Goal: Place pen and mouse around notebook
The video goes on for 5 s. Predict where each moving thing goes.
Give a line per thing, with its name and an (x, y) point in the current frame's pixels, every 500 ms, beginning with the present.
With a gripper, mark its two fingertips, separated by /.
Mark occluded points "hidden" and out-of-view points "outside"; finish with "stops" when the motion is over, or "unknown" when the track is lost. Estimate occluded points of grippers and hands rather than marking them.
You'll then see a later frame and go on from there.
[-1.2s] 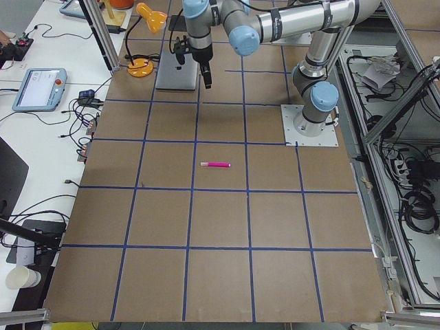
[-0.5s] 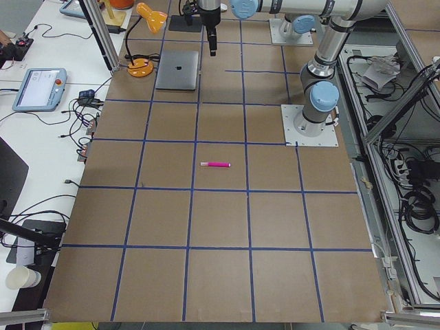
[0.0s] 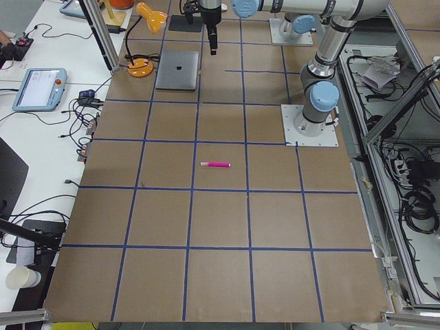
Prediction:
pink pen: (215, 164) (215, 164) (215, 164) (215, 164) (215, 164) (215, 164) (215, 163) (216, 160) (216, 157) (213, 130) (210, 101)
white computer mouse: (219, 7) (219, 7) (219, 7) (219, 7) (219, 7) (219, 7) (219, 7) hidden hidden hidden (183, 19)
right gripper: (214, 55)/(214, 52) (213, 67)/(213, 64) (217, 106)/(217, 102) (221, 145)/(221, 141) (219, 153)/(219, 149) (218, 162)/(218, 157) (218, 166)/(218, 161) (219, 162)/(219, 158) (220, 159)/(220, 156) (217, 131)/(216, 128) (214, 102)/(211, 99)
left gripper: outside outside outside outside outside outside (219, 10)/(219, 5) outside outside outside (183, 22)/(182, 16)

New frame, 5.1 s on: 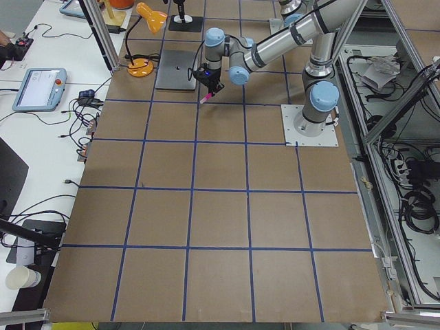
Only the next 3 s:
pink pen: (210, 96) (215, 78) (218, 67) (220, 68) stops
right gripper: (214, 96)/(210, 93) (218, 77)/(214, 76) (219, 65)/(215, 65) (221, 61)/(216, 59) (222, 57)/(218, 55) stops
left gripper: (183, 22)/(182, 16) (182, 21)/(181, 15) (179, 13)/(178, 8) outside outside outside outside

